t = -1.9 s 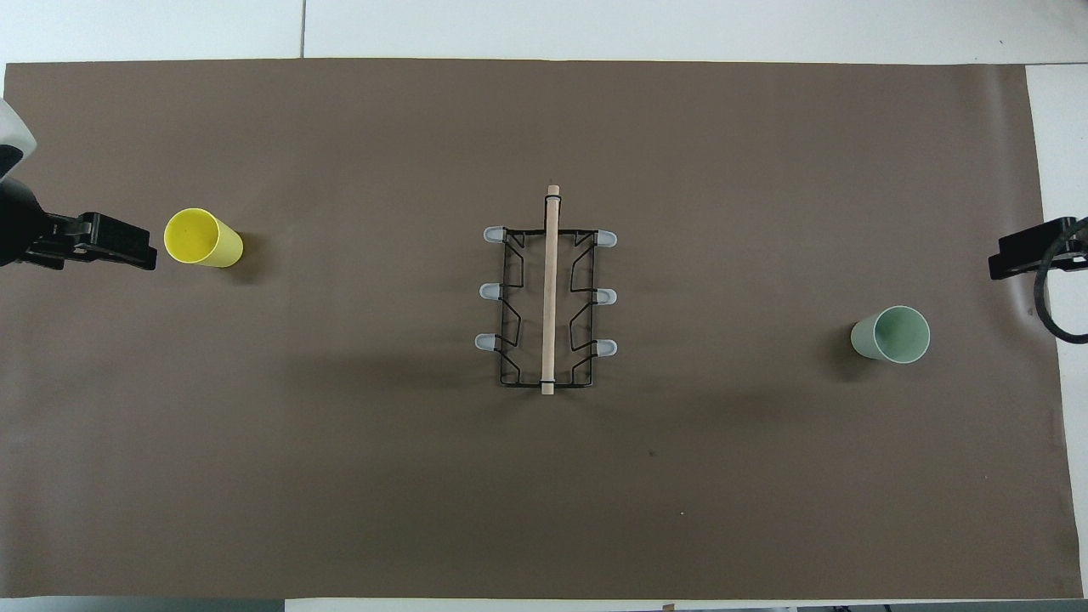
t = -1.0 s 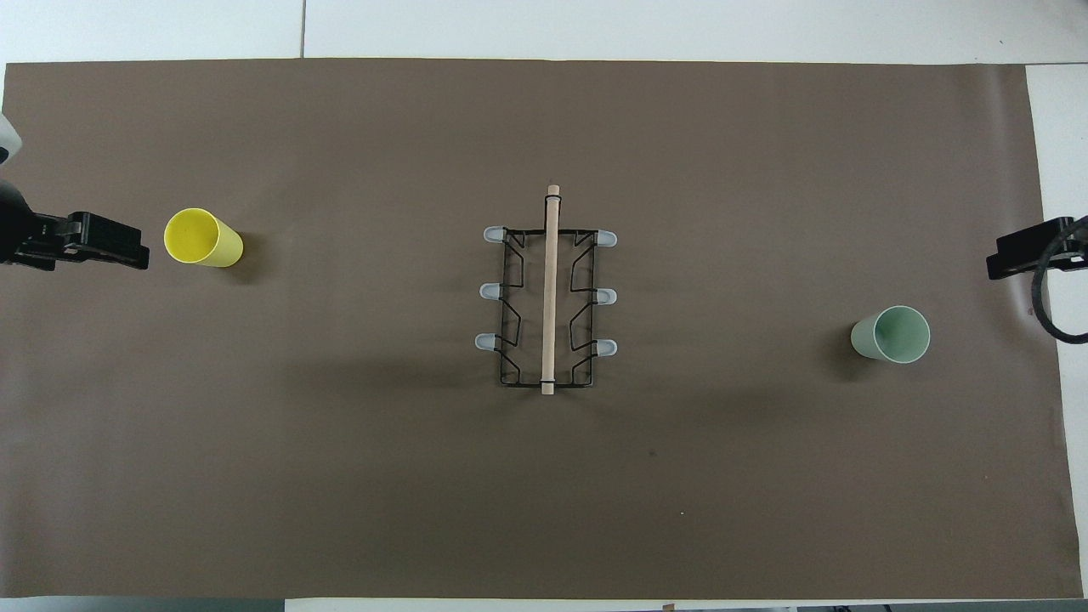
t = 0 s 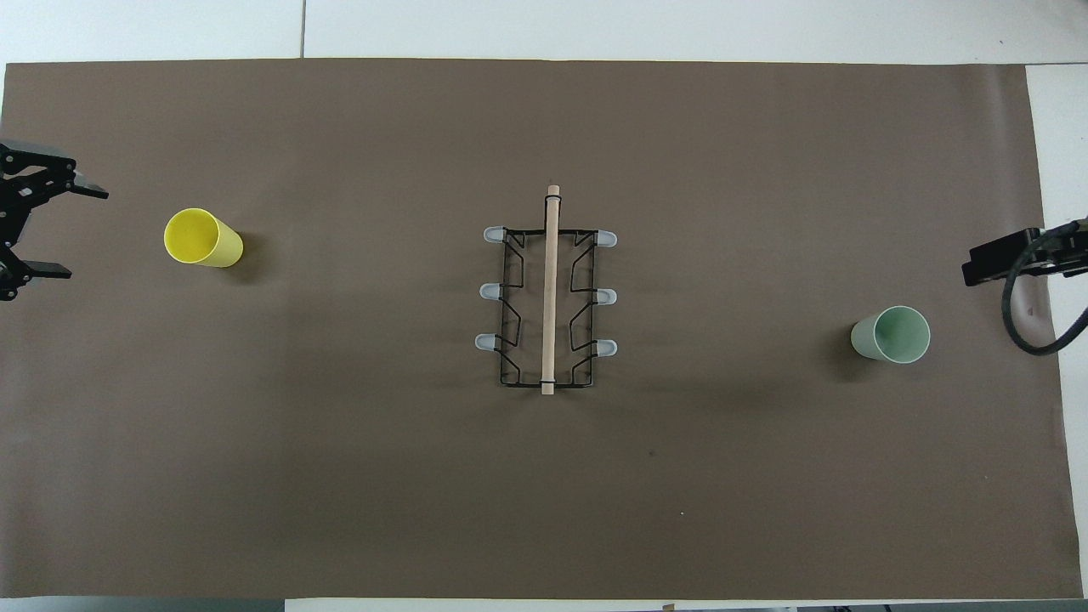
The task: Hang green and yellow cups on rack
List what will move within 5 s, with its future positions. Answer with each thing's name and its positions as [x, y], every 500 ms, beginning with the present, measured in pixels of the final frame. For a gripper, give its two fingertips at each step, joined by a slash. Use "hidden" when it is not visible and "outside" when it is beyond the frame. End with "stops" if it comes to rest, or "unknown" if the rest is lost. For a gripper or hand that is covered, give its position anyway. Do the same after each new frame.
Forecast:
yellow cup: [202, 238] [202, 238] [202, 238] [202, 238] [202, 238] [208, 231] [213, 210] [213, 189] [264, 223] hidden [408, 316]
robot's left gripper: [93, 193]/[58, 267] [115, 185]/[116, 260] [111, 193]/[120, 255] [143, 222]/[151, 278] [175, 220]/[193, 272] [211, 212]/[231, 263] [230, 203]/[246, 238] [202, 172]/[217, 214] [260, 202]/[255, 250] [342, 236]/[326, 283] [396, 282]/[376, 329]
robot's right gripper: [1068, 266]/[975, 274] [1020, 267]/[947, 312] [1002, 271]/[951, 337] [924, 243]/[899, 314] [847, 265]/[852, 333] [817, 277]/[829, 339] [831, 281]/[846, 341] [839, 296]/[857, 355] [841, 301]/[855, 360] [853, 302]/[869, 360] [871, 303]/[889, 360]

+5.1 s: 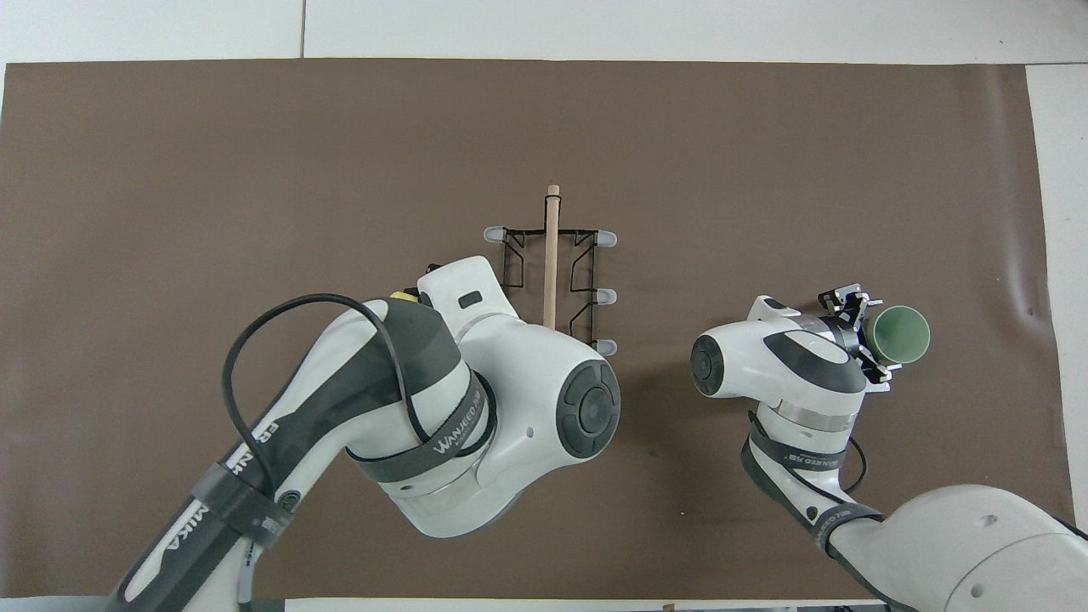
yellow cup: [408, 316] [441, 332] [471, 332] [493, 337] hidden [496, 342] stops
green cup: [891, 335] [900, 333] [920, 323] [979, 301] [1052, 285] [944, 290] [872, 294] [789, 285] [682, 281] [626, 323] [617, 334]
robot's left gripper: [408, 292]/[387, 337] [442, 303]/[421, 346] [472, 299]/[449, 343] [477, 286]/[444, 354] [395, 257]/[341, 316] [323, 247]/[252, 283] [224, 242]/[145, 268] [130, 243]/[45, 261] [122, 261]/[32, 272] [131, 269]/[40, 274] [133, 262]/[44, 268]
robot's right gripper: [877, 302]/[894, 360] [888, 303]/[904, 356] [908, 301]/[918, 342] [972, 274]/[974, 318] [1045, 256]/[1032, 303] [970, 270]/[943, 310] [876, 289]/[851, 327] [763, 261]/[747, 296] [649, 265]/[640, 300] [609, 298]/[599, 339] [600, 311]/[589, 353]

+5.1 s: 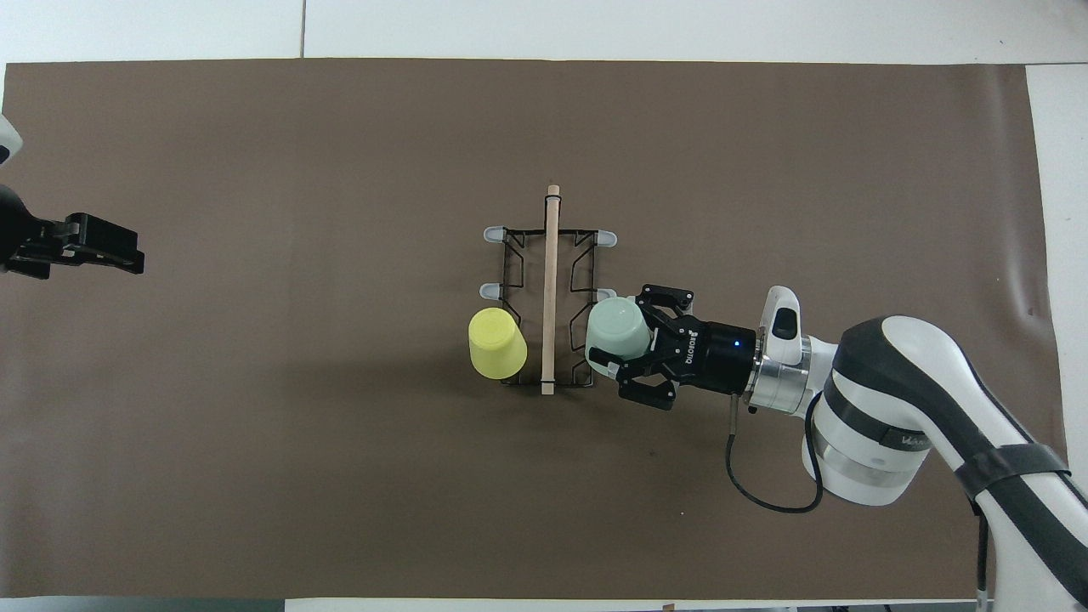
green cup: [615, 337] [602, 349] [600, 355] [598, 356] [593, 346] stops
robot's right gripper: [600, 310]/[588, 352] [587, 323]/[575, 366] [588, 329]/[576, 369] [592, 326]/[576, 379] [614, 334]/[600, 393] [677, 324]/[670, 384] [765, 286]/[765, 346] [848, 259]/[826, 308] [930, 269]/[877, 305] [1041, 286]/[957, 308] [1066, 289]/[973, 296]

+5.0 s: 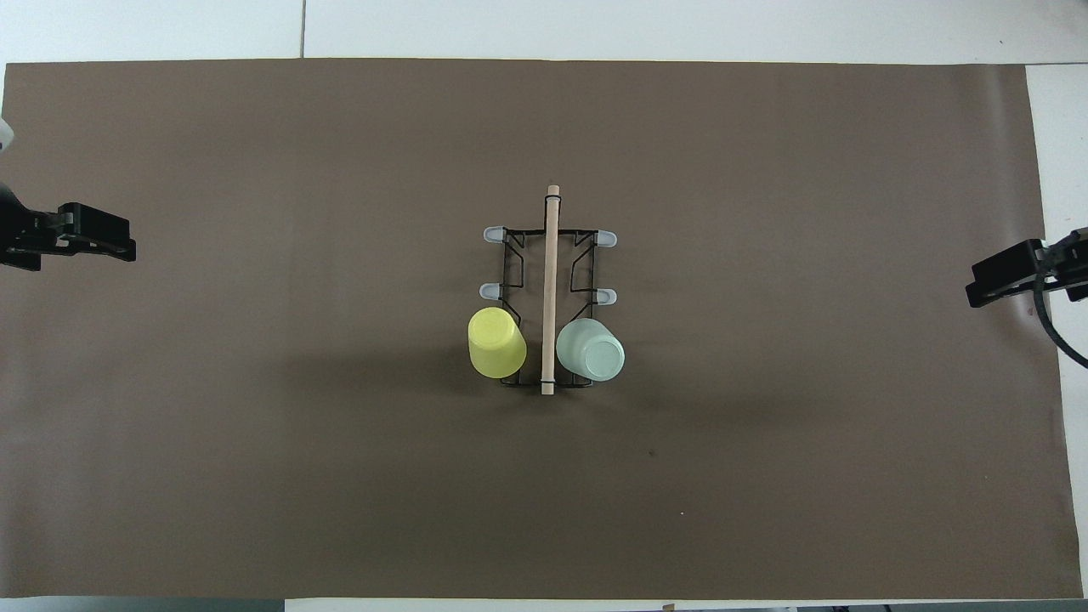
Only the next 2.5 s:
robot's right gripper: [1070, 289]/[977, 295] [1071, 287]/[978, 292] outside/[1022, 295] outside/[1025, 285] outside/[1017, 265] outside/[1010, 265]

